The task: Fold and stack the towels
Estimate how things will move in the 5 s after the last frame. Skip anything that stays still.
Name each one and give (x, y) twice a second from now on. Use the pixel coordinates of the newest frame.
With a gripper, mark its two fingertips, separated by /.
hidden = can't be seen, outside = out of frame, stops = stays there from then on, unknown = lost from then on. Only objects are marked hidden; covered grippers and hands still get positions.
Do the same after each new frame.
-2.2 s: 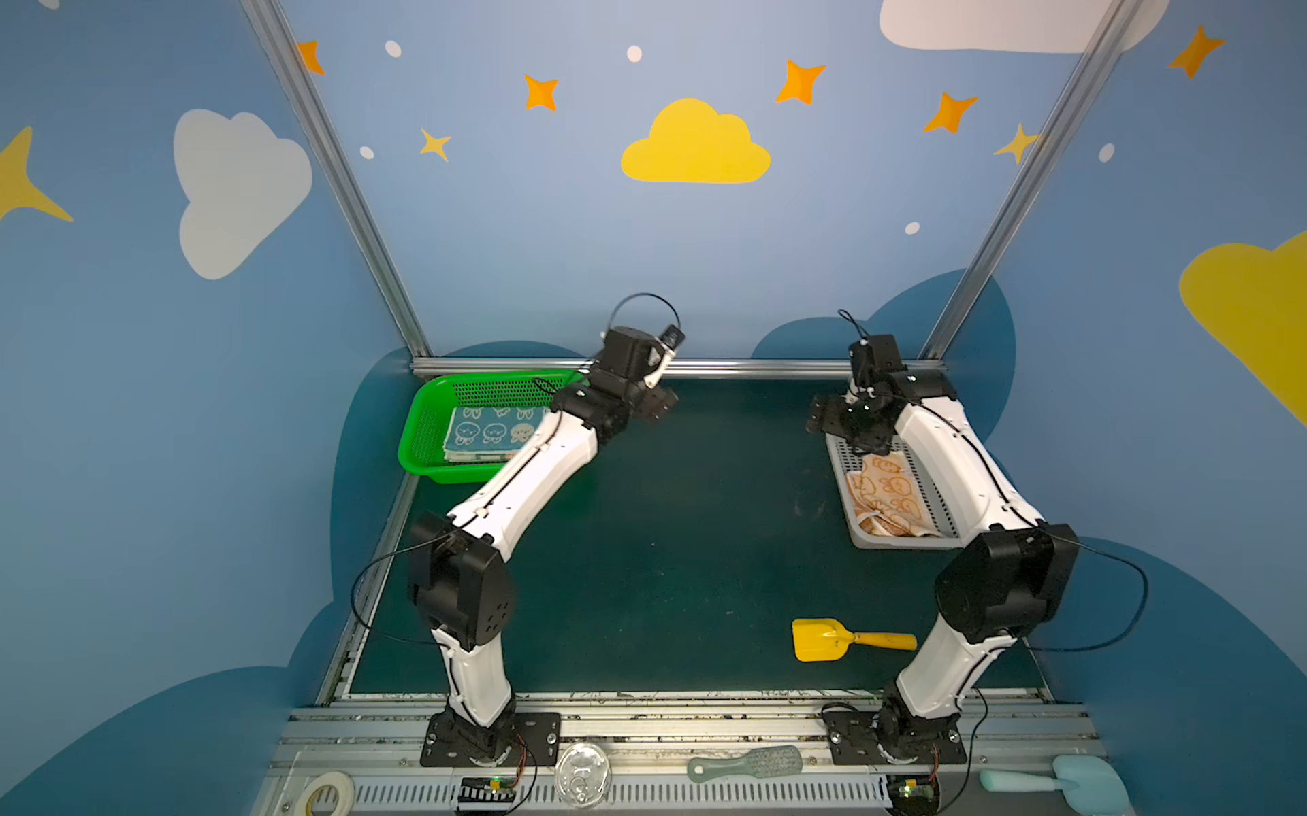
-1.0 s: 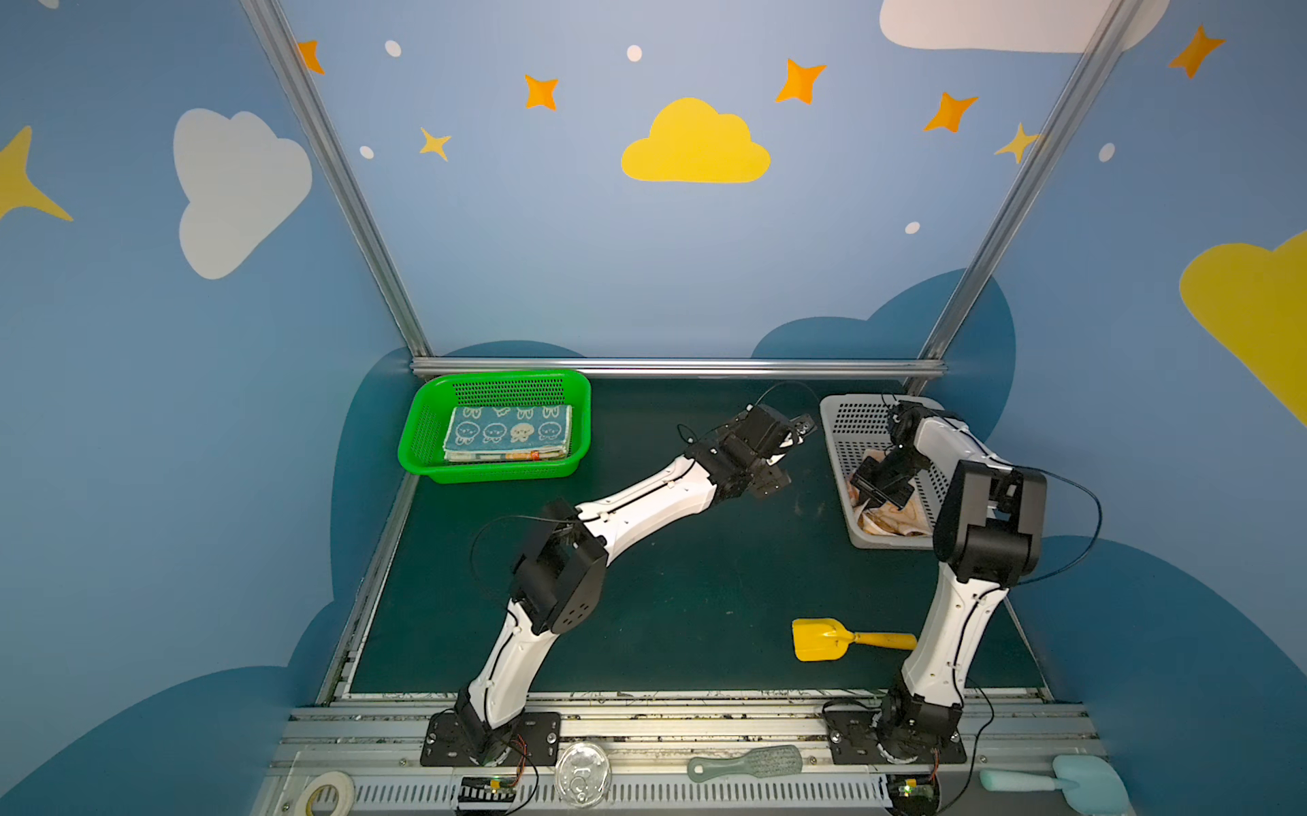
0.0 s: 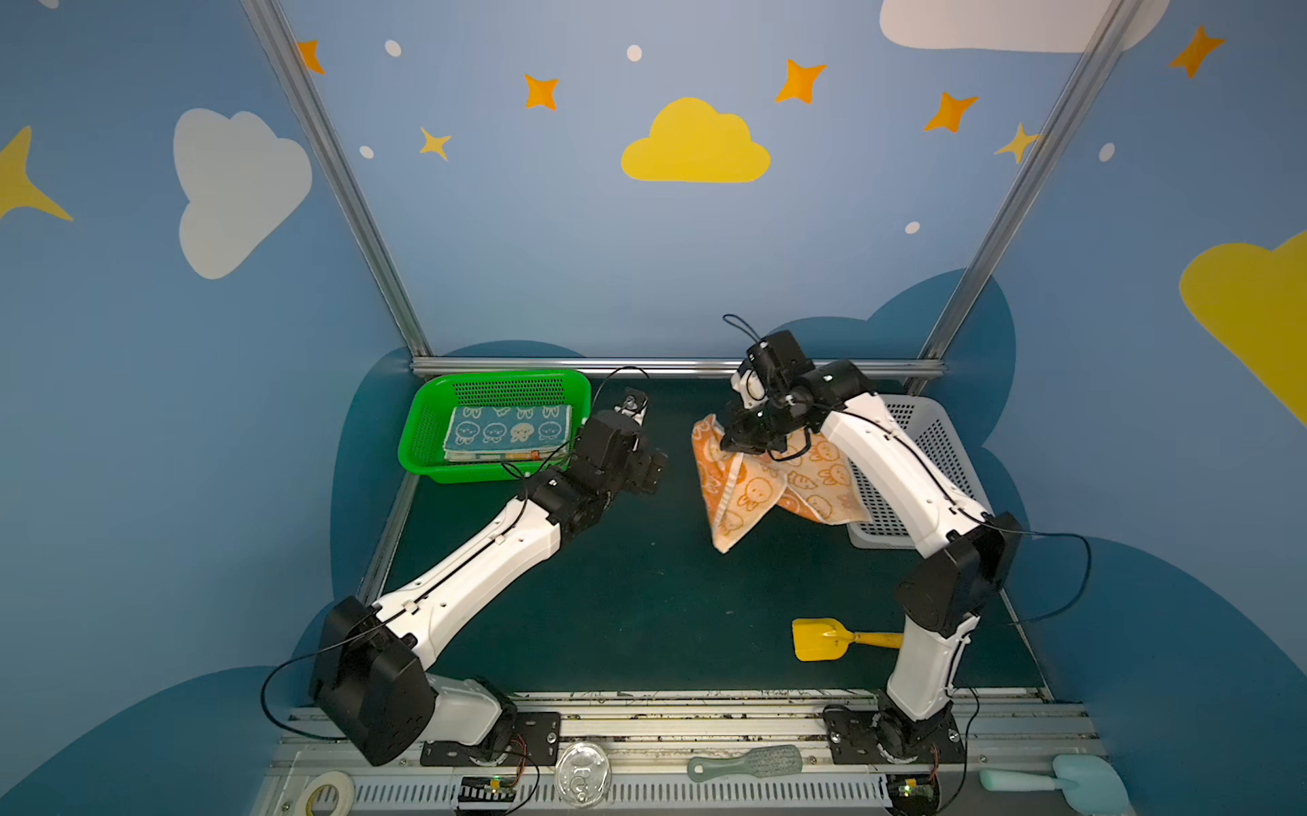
orange rabbit-print towel: (770, 483) (721, 522) (719, 522) (720, 521) (719, 514) (721, 508) (721, 508) (721, 503) (720, 490) (720, 483) (728, 482)
robot's left gripper: (605, 435)/(657, 453) (595, 481)/(646, 491) (640, 505)/(685, 514) (655, 526)/(699, 536) (644, 518)/(689, 528) (641, 516)/(687, 528) (639, 519)/(684, 531) (632, 525)/(677, 535) (672, 550)/(717, 559) (715, 540)/(759, 548) (763, 515)/(804, 522)
robot's right gripper: (723, 443)/(724, 443) (684, 494)/(717, 499) (748, 537)/(786, 549) (749, 518)/(785, 530) (730, 467)/(764, 477) (749, 485)/(786, 499) (765, 521)/(803, 534) (766, 507)/(801, 521) (740, 450)/(770, 466) (770, 415)/(800, 435) (810, 423)/(841, 448)

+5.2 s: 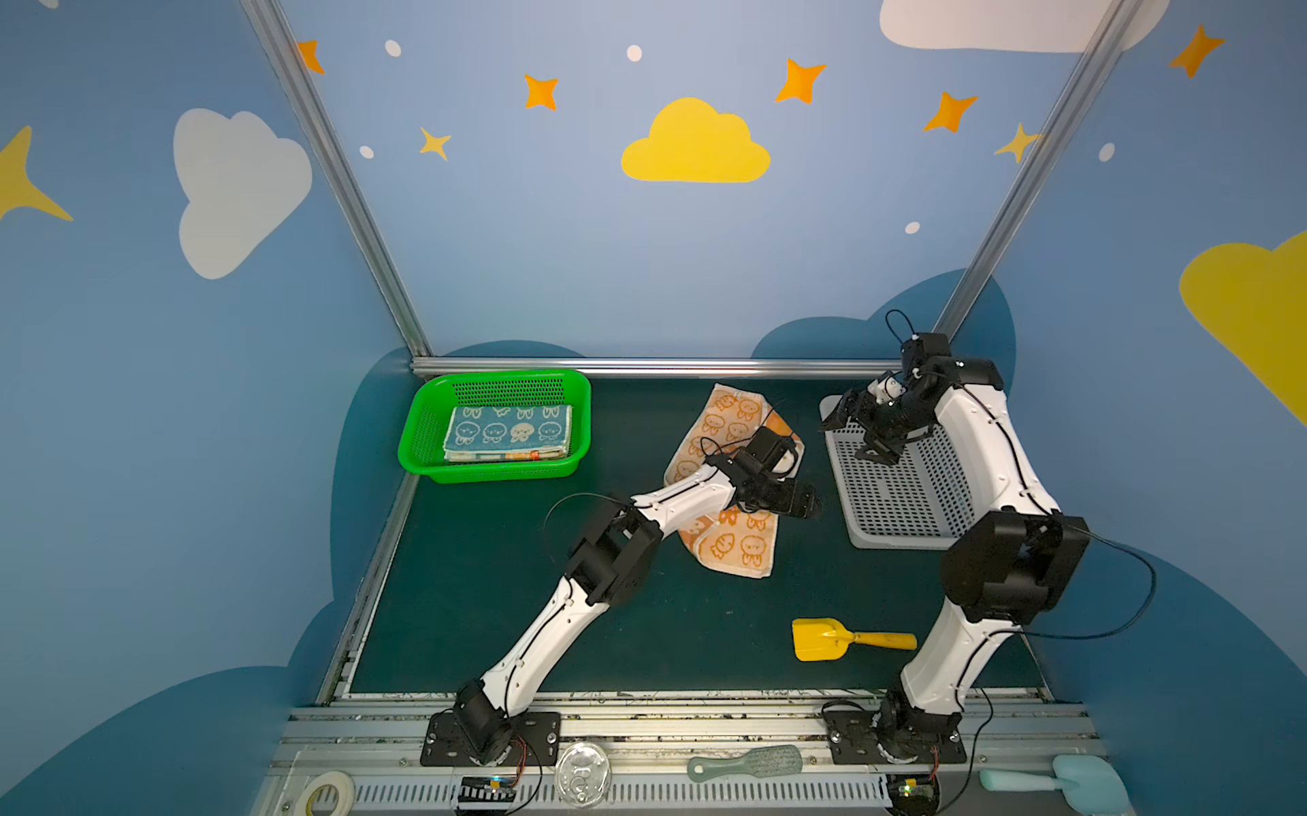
orange rabbit-print towel: (731, 481) (733, 481) (733, 479) (733, 477) (733, 477) (737, 475) (739, 473) (738, 473) (739, 468) (740, 442) (740, 417)
robot's left gripper: (779, 502)/(819, 508) (735, 463)/(774, 465) (685, 485)/(728, 489) (667, 525)/(710, 528) (668, 527)/(711, 532) (685, 506)/(729, 518) (703, 514)/(741, 535) (706, 502)/(728, 518) (710, 508)/(711, 508) (671, 422)/(671, 422) (655, 347)/(655, 347)
robot's right gripper: (820, 427)/(852, 452) (811, 462)/(844, 488) (768, 547)/(792, 560) (762, 571)/(776, 578) (766, 567)/(768, 568) (781, 553)/(781, 553) (788, 550)/(789, 550) (790, 554)/(791, 554) (792, 552)/(793, 552) (790, 448)/(790, 448) (800, 378)/(801, 378)

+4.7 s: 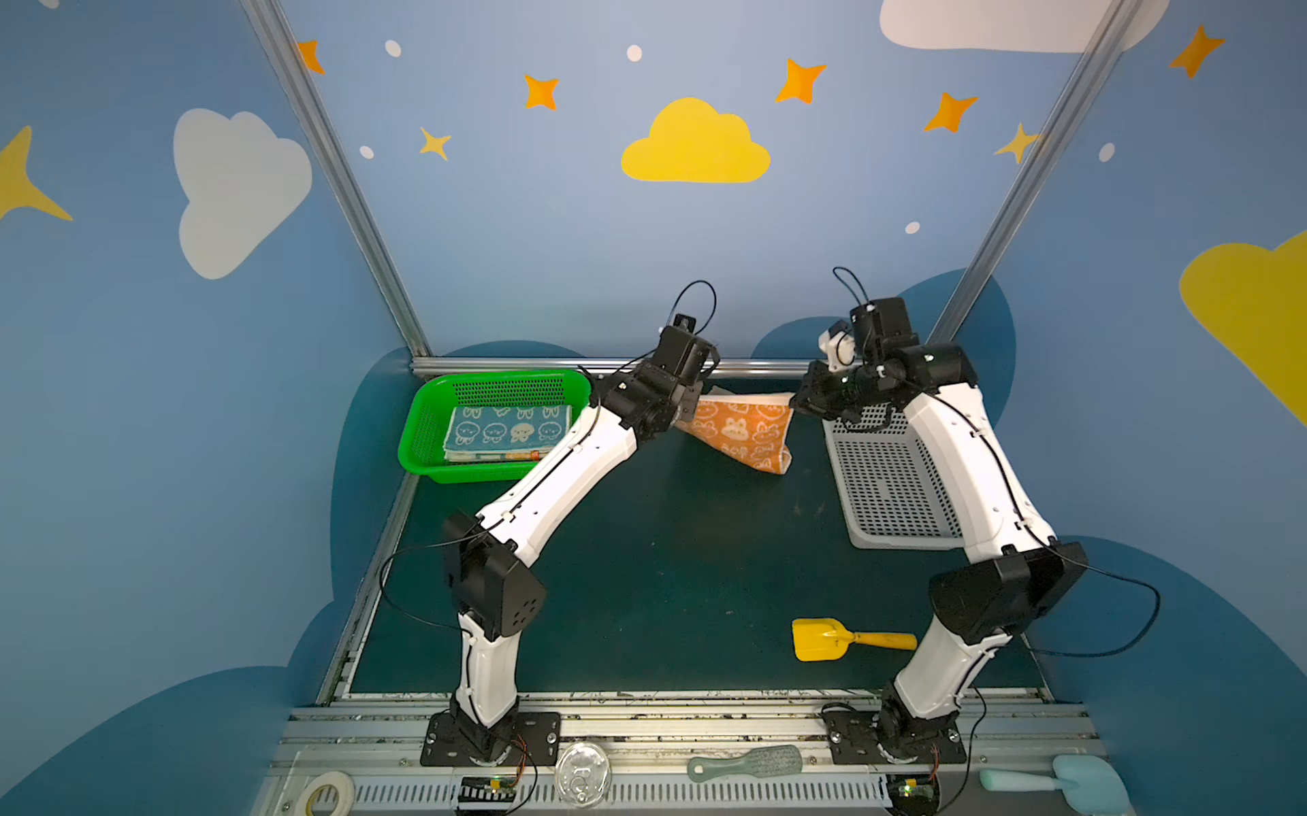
orange rabbit-print towel: (741, 426) (739, 410) (731, 440) (723, 469) (713, 475) (704, 475) (699, 482) stops
robot's left gripper: (664, 382)/(664, 382) (656, 329)/(656, 329) (668, 332)/(668, 333) (652, 366)/(652, 366) (650, 397)/(651, 397) (637, 375)/(637, 375) (653, 386)/(653, 386) (611, 398)/(640, 405) (615, 416)/(664, 421) (614, 523)/(662, 523) (619, 532)/(666, 531)
robot's right gripper: (793, 402)/(794, 402) (823, 363)/(824, 364) (844, 356)/(845, 356) (786, 379)/(786, 379) (783, 404)/(783, 404) (773, 387)/(774, 387) (761, 409)/(761, 409) (758, 402)/(783, 412) (767, 457)/(797, 470) (763, 530)/(780, 537) (760, 530)/(772, 535)

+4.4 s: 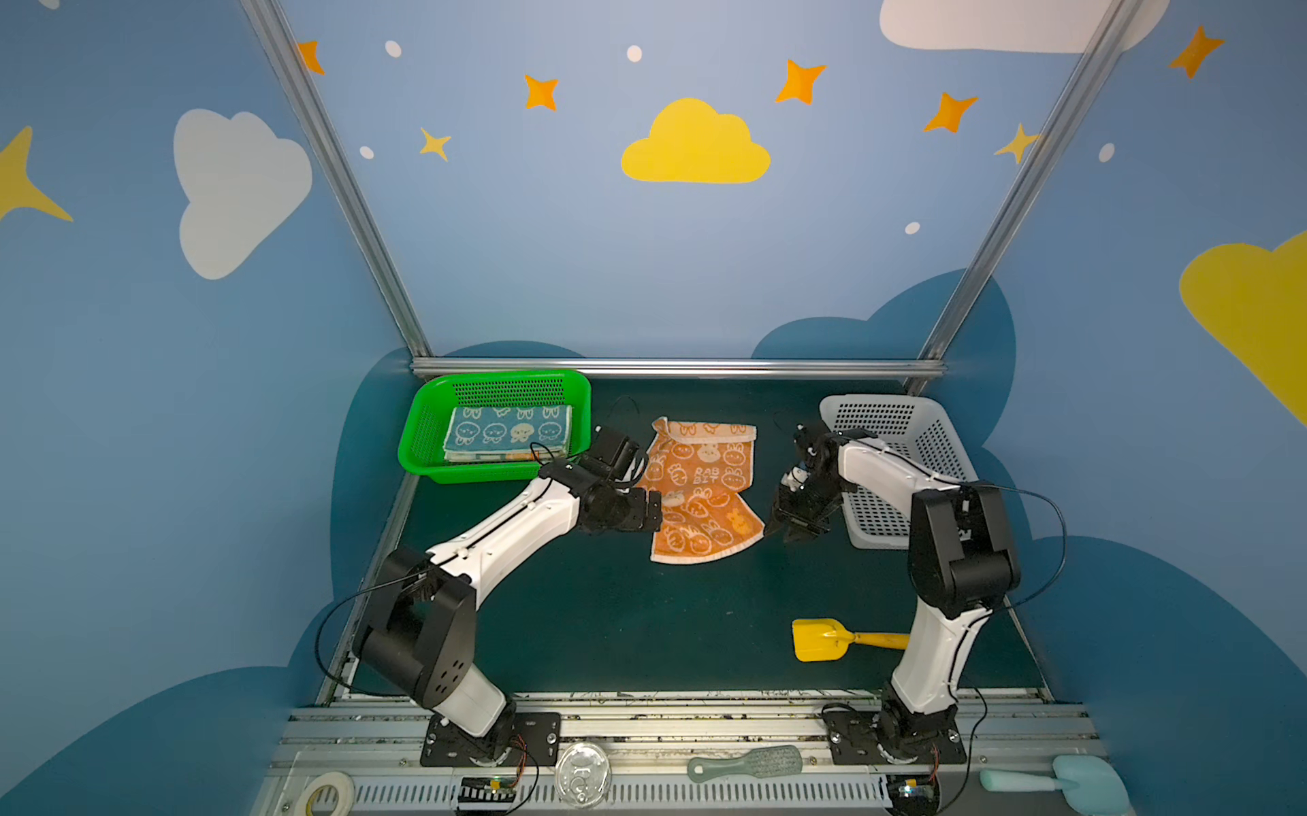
orange rabbit-print towel: (698, 490) (698, 490) (698, 490) (698, 490) (698, 490) (698, 490) (698, 488) (694, 458) (703, 444) (714, 446) (717, 488)
robot's left gripper: (611, 519)/(659, 518) (618, 533)/(665, 532) (616, 545)/(662, 544) (627, 563)/(659, 564) (642, 558)/(660, 559) (643, 555)/(657, 556) (645, 551)/(647, 552) (632, 480)/(632, 480) (612, 312)/(613, 311) (612, 358)/(612, 358) (623, 370)/(623, 370)
robot's right gripper: (765, 532)/(783, 539) (760, 530)/(774, 536) (761, 529)/(763, 530) (760, 529)/(761, 530) (757, 531)/(757, 531) (758, 531)/(758, 531) (758, 530)/(758, 530) (759, 474)/(759, 474) (798, 361)/(798, 361) (841, 360)/(842, 360) (796, 367)/(796, 367)

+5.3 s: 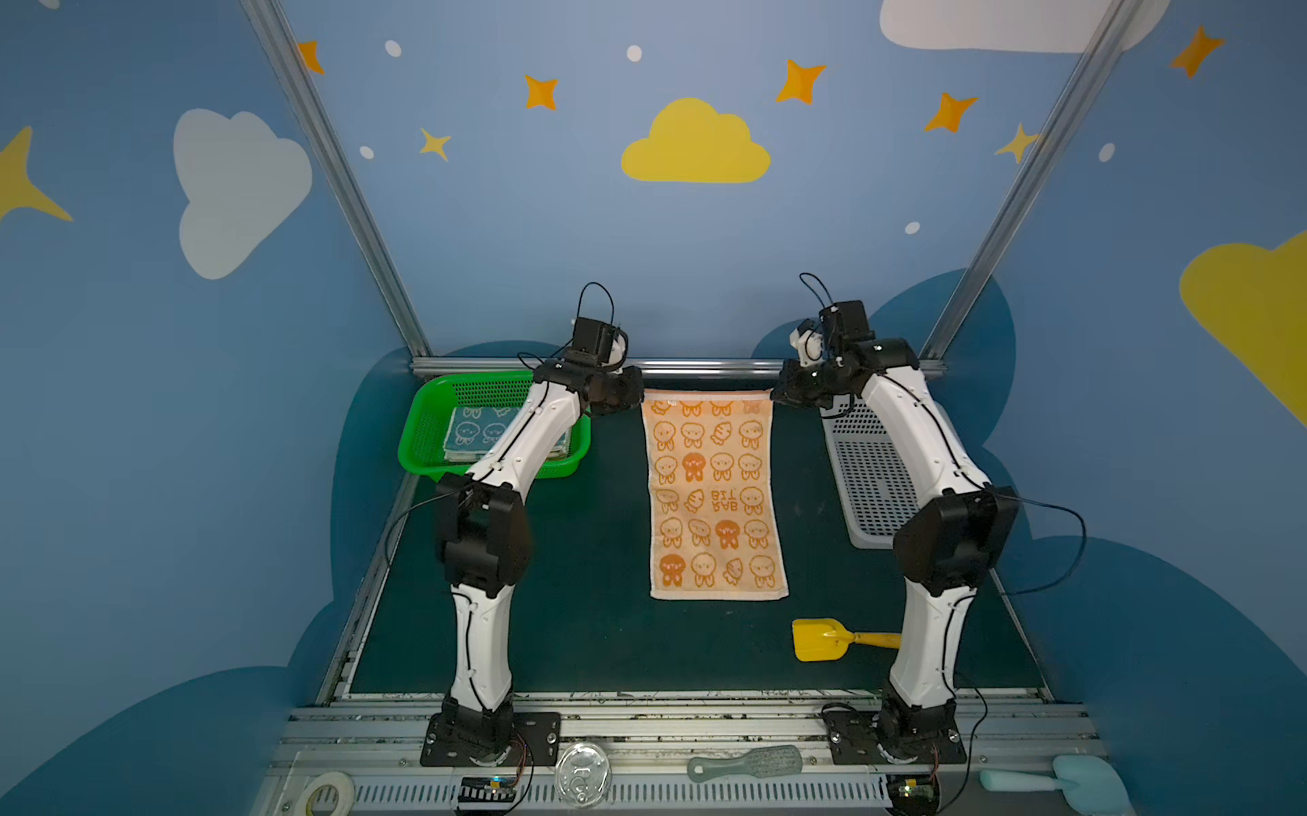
robot's left gripper: (638, 393)/(638, 393) (648, 397)/(648, 397) (653, 486)/(653, 486) (645, 536)/(645, 536) (641, 513)/(641, 513) (638, 489)/(638, 489) (640, 502)/(640, 502) (639, 540)/(639, 540) (638, 524)/(638, 524) (635, 503)/(635, 503) (633, 546)/(634, 546)
robot's right gripper: (775, 393)/(775, 393) (775, 406)/(776, 406) (787, 501)/(787, 502) (774, 557)/(774, 558) (763, 524)/(763, 524) (764, 500)/(765, 500) (773, 507)/(773, 507) (771, 547)/(771, 547) (765, 537)/(765, 537) (768, 516)/(768, 516) (763, 553)/(764, 554)

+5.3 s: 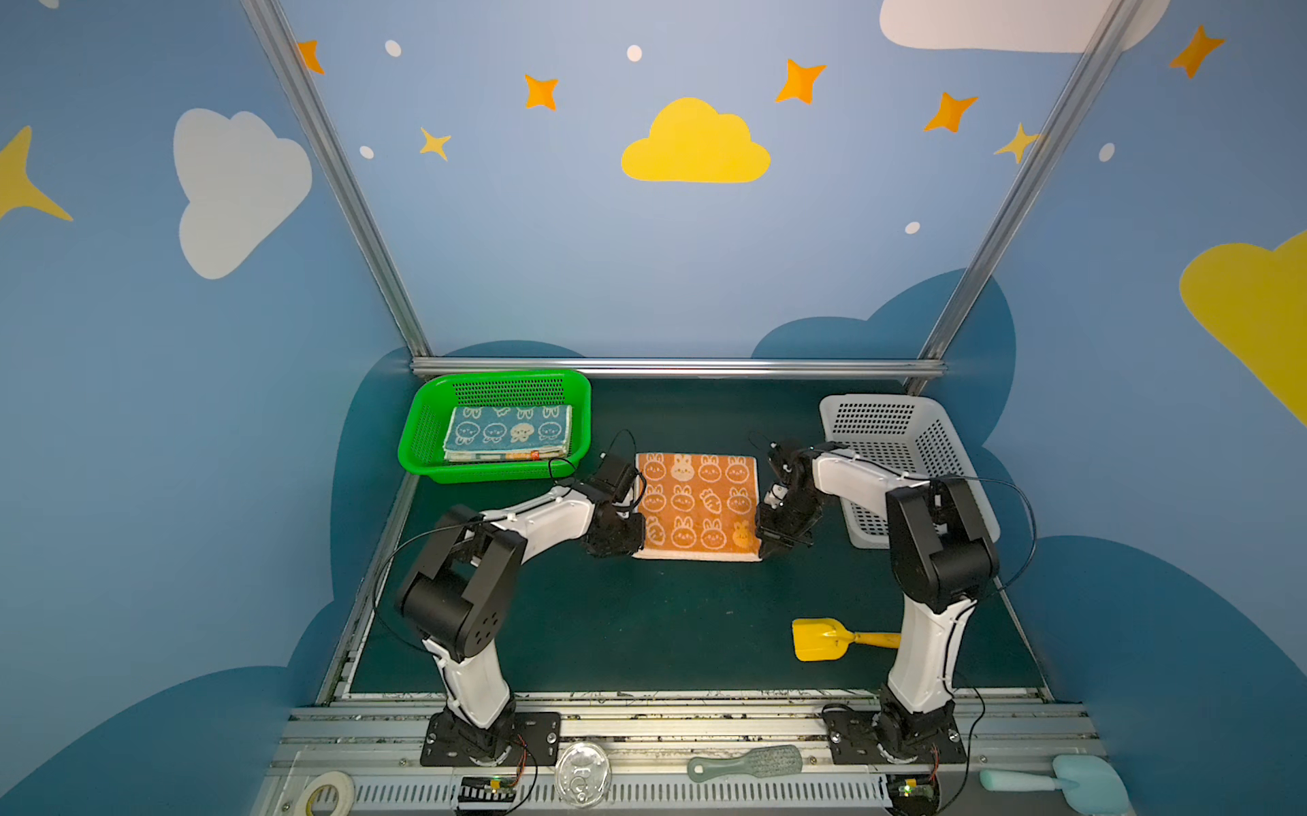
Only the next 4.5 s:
robot's left gripper: (634, 549)/(634, 549) (631, 547)/(641, 546) (612, 515)/(659, 511) (653, 446)/(690, 434) (647, 461)/(682, 447) (642, 475)/(677, 462) (640, 498)/(678, 487) (635, 510)/(675, 500) (625, 463)/(666, 456) (627, 479)/(667, 474)
robot's right gripper: (761, 556)/(762, 556) (755, 554)/(767, 558) (746, 514)/(784, 527) (731, 437)/(756, 460) (717, 441)/(739, 465) (718, 454)/(740, 477) (719, 481)/(743, 502) (718, 502)/(746, 521) (741, 445)/(767, 454) (745, 467)/(764, 471)

